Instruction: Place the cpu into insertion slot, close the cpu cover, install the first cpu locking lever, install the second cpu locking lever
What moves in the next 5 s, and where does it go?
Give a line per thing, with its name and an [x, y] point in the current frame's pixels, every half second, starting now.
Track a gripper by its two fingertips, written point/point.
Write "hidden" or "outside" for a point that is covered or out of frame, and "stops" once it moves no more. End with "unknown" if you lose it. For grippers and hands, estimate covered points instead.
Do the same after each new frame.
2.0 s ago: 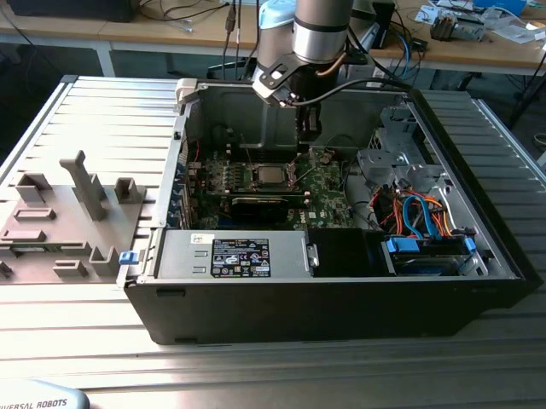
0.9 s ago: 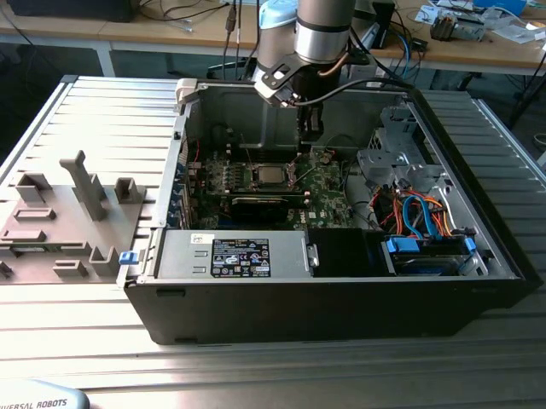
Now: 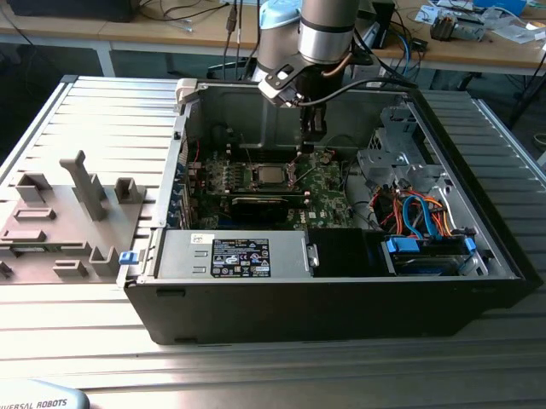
gripper: [306, 151]/[306, 151] [308, 151]/[308, 151] [310, 151]/[310, 151] [311, 151]/[311, 151] [312, 151]/[312, 151] [313, 151]/[313, 151] stops

